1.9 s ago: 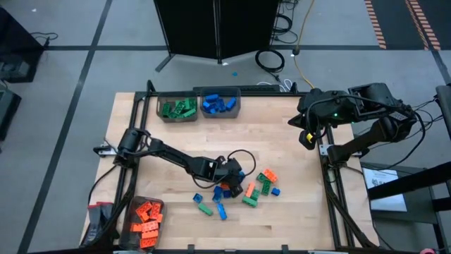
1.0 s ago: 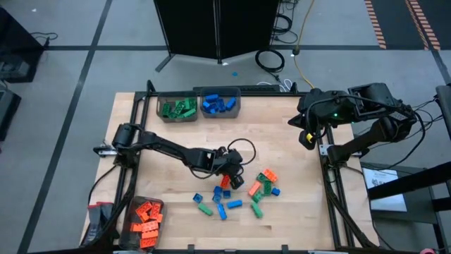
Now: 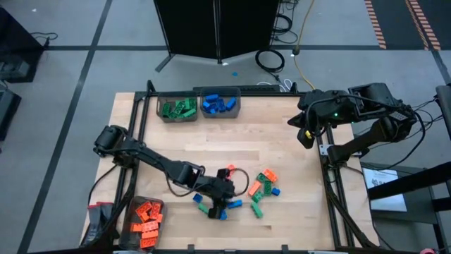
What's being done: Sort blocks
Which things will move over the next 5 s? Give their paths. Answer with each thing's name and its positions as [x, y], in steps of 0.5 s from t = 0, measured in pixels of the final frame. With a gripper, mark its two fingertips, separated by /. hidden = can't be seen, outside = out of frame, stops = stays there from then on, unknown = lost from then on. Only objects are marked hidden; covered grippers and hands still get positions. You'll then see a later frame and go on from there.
long blue brick: [235, 204] [235, 204] [235, 204] hidden hidden hidden hidden [225, 104] [223, 106] [222, 110] [222, 112]
robot's left gripper: [236, 197]/[235, 204] [238, 201]/[239, 210] [238, 200]/[241, 209] [234, 201]/[238, 209] [231, 199]/[234, 207] [234, 191]/[237, 197] [232, 147]/[236, 152] [219, 100]/[224, 103] [220, 100]/[224, 104] [222, 102]/[228, 110] [219, 105]/[225, 112]
robot's right gripper: [288, 122]/[288, 122] [288, 122]/[288, 122] [289, 123]/[289, 123] [289, 127]/[289, 127] [289, 127]/[289, 127] [289, 127]/[289, 127] [288, 127]/[288, 127] [287, 127]/[287, 127] [286, 123]/[286, 123] [286, 123]/[286, 123] [284, 155]/[284, 155]

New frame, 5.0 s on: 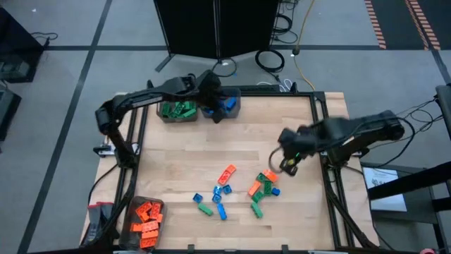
small blue brick: [276, 191] [276, 191] hidden hidden hidden [221, 135] stops
green brick: [267, 188] [267, 188] hidden hidden [202, 135] [199, 133] [199, 133] [199, 133] hidden hidden hidden
wide orange brick: [270, 175] [270, 175] [270, 175] [270, 175] [270, 175] hidden [237, 164] [229, 159] stops
robot's left gripper: [219, 105]/[225, 112] [213, 117]/[218, 127] [208, 128]/[212, 138] [207, 131]/[211, 141] [199, 131]/[203, 141] [196, 127]/[200, 138] [195, 126]/[200, 137] [189, 116]/[197, 126] [194, 122]/[203, 127] [196, 128]/[205, 133] [199, 132]/[205, 135]
robot's right gripper: [284, 155]/[284, 155] [288, 191]/[288, 191] [279, 196]/[279, 196] [248, 165]/[248, 165] [255, 152]/[255, 152] [288, 176]/[288, 176] [250, 162]/[250, 162] [241, 137]/[241, 137] [279, 117]/[279, 117] [283, 122]/[283, 122] [284, 124]/[284, 124]

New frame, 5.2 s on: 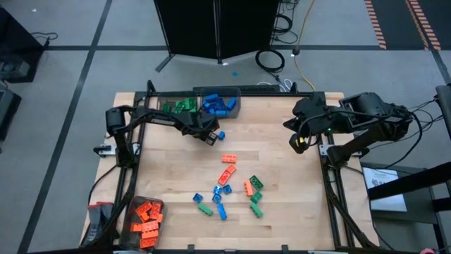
robot's left gripper: [200, 133]/[204, 136] [208, 122]/[213, 124] [178, 99]/[183, 101] [167, 105]/[172, 107] [165, 105]/[174, 109] [178, 104]/[187, 107] [198, 117]/[207, 121] [213, 130]/[222, 135] [220, 134]/[228, 139] [222, 136]/[227, 139] [226, 137]/[228, 139]

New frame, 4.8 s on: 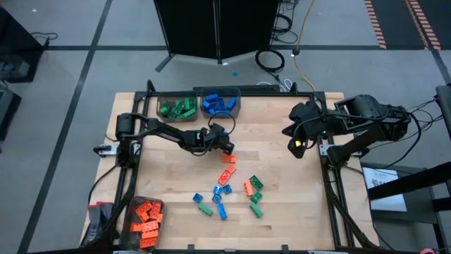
small blue brick: [224, 135] [221, 116] [214, 97] stops
wide orange brick: [229, 159] [229, 159] [229, 159] [229, 159] [229, 159] [229, 159] [229, 159] [229, 159] [222, 158] [214, 157] [194, 172]
robot's left gripper: [225, 139]/[227, 140] [222, 116]/[224, 117] [213, 98]/[215, 99] [218, 101]/[224, 103] [231, 103]/[238, 107] [231, 138]/[234, 148] [228, 146]/[228, 158] [227, 153]/[227, 165] [226, 158]/[226, 165] [224, 152]/[226, 157] [193, 165]/[194, 170]

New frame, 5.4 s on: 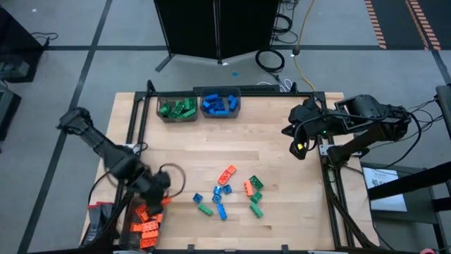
wide orange brick: [163, 202] [141, 214] [143, 226] [147, 226] stops
long green brick: [205, 209] [205, 209] [205, 209] [205, 209] [205, 209] [205, 209] [205, 209] hidden hidden hidden [174, 106]
robot's left gripper: [159, 199]/[160, 204] [134, 217]/[135, 223] [134, 227]/[137, 241] [147, 220]/[151, 232] [198, 182]/[197, 196] [210, 198]/[204, 211] [210, 200]/[206, 212] [210, 201]/[210, 204] [198, 136]/[200, 138] [169, 101]/[172, 102] [166, 99]/[169, 99]

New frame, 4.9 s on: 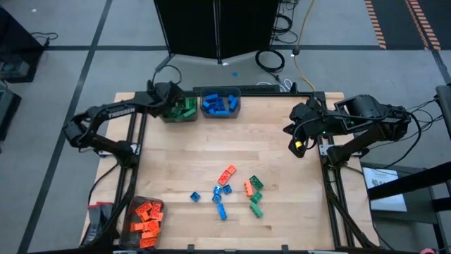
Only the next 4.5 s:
robot's left gripper: [167, 99]/[170, 98] [166, 100]/[174, 100] [199, 115]/[204, 120] [198, 160]/[203, 167] [193, 189]/[198, 196] [196, 195]/[202, 202] [196, 197]/[199, 201] [200, 193]/[204, 197] [215, 142]/[220, 146] [215, 93]/[220, 95]

